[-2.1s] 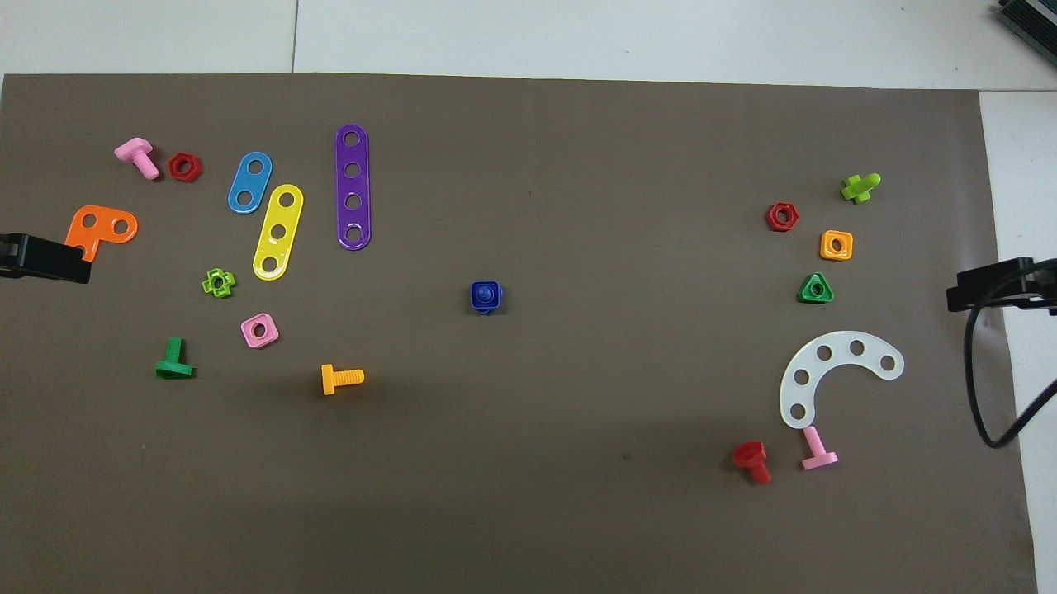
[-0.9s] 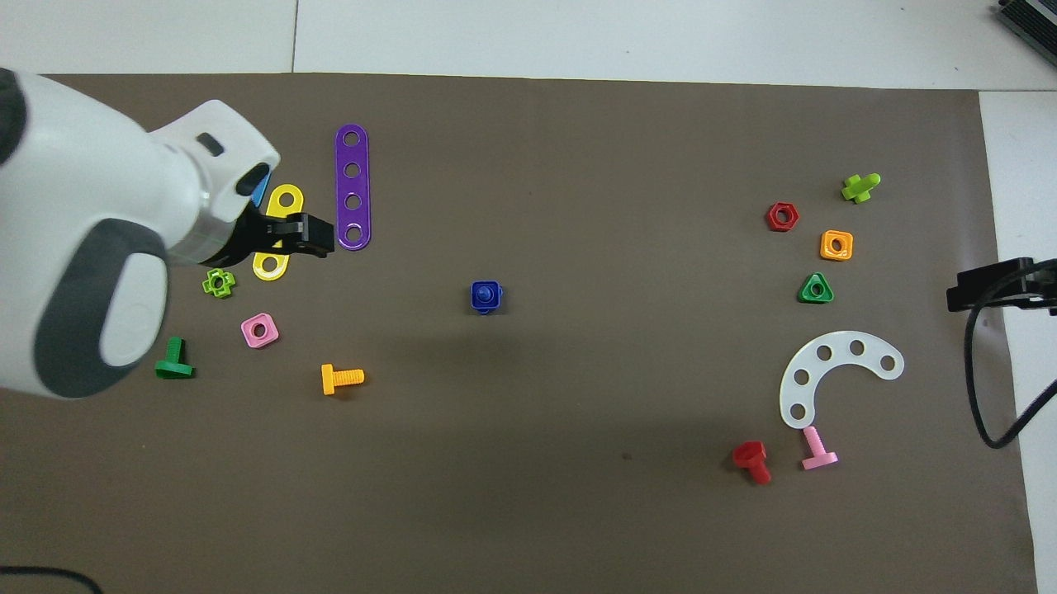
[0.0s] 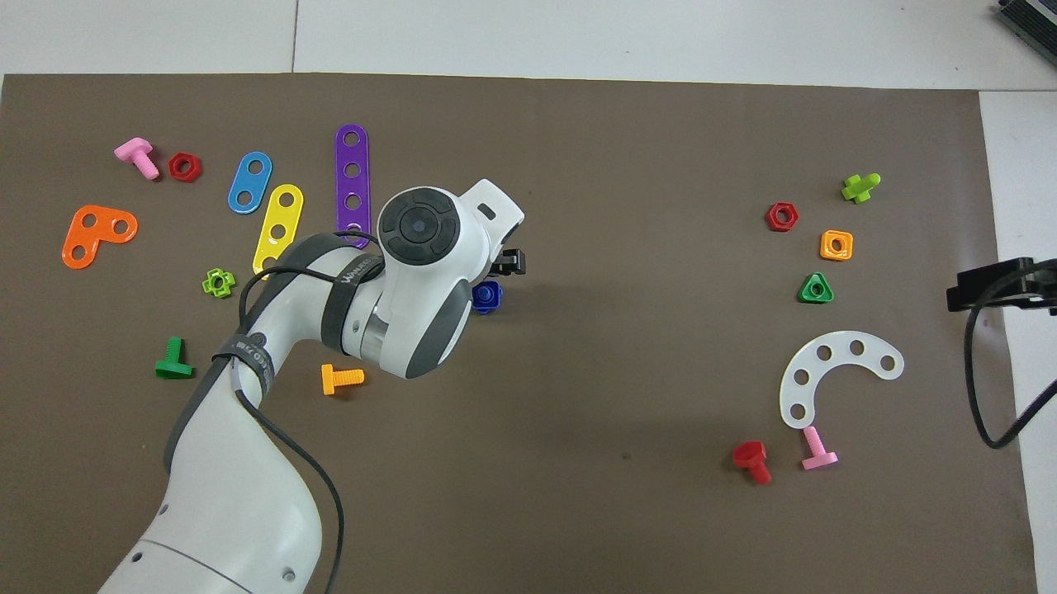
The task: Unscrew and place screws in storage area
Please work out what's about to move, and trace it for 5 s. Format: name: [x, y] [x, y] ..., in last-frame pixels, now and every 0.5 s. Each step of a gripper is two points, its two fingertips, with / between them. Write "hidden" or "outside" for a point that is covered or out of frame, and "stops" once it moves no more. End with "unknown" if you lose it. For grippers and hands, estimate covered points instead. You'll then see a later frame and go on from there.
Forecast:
blue square nut: [486, 295] hidden hidden hidden hidden [416, 251] [338, 272] [339, 299] stops
robot's left gripper: [502, 262]/[445, 265] [511, 290]/[460, 290] [507, 296]/[467, 296] [499, 294]/[471, 294] [500, 285]/[471, 285] [430, 244]/[399, 247] [347, 280]/[317, 283] [353, 301]/[325, 304] [364, 290]/[306, 296] [229, 244]/[162, 248] [86, 269]/[11, 268]
robot's right gripper: [1055, 301]/[958, 298] [1055, 301]/[958, 298] [1055, 301]/[958, 298] [1055, 301]/[958, 298] [1055, 301]/[958, 298] [1055, 301]/[958, 298] [1055, 301]/[958, 298] [1031, 297]/[936, 297] [790, 266]/[708, 263] [580, 261]/[514, 254] [521, 262]/[463, 257]

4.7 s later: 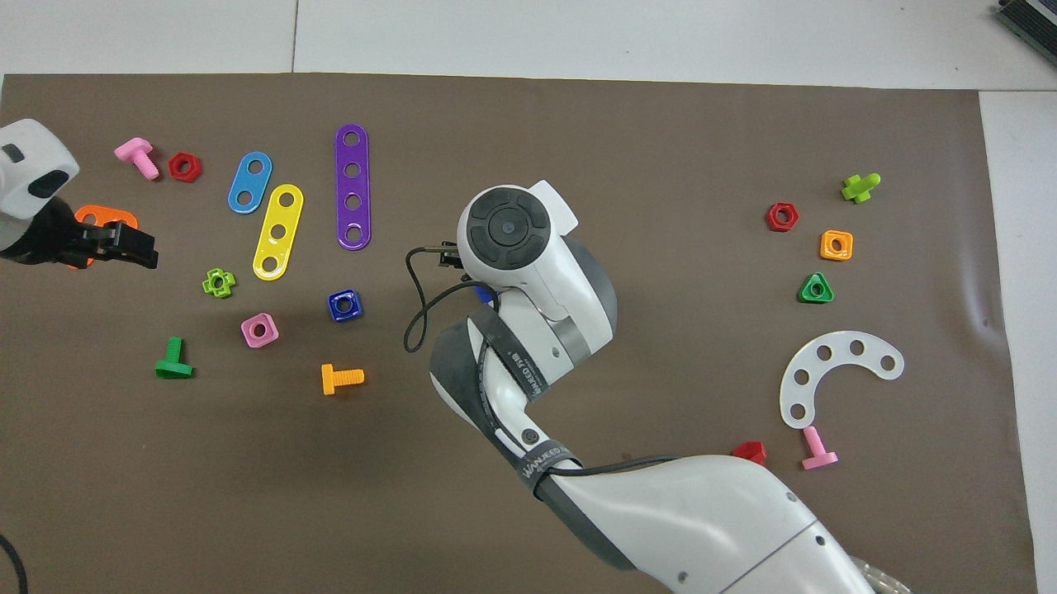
blue screw: [486, 290] [486, 290] hidden hidden hidden [747, 249] [772, 282] stops
robot's left gripper: [145, 256]/[78, 257] [55, 287]/outside [75, 295]/outside [88, 295]/outside [83, 295]/outside stops
robot's right gripper: [529, 266]/[469, 260] [520, 276]/[469, 273] [509, 285]/[472, 283] [498, 285]/[484, 285] [521, 259]/[509, 258] [741, 235]/[727, 234] [792, 278]/[780, 278] [789, 286]/[774, 285] [866, 258]/[800, 255] [1030, 296]/[938, 289] outside/[973, 313]

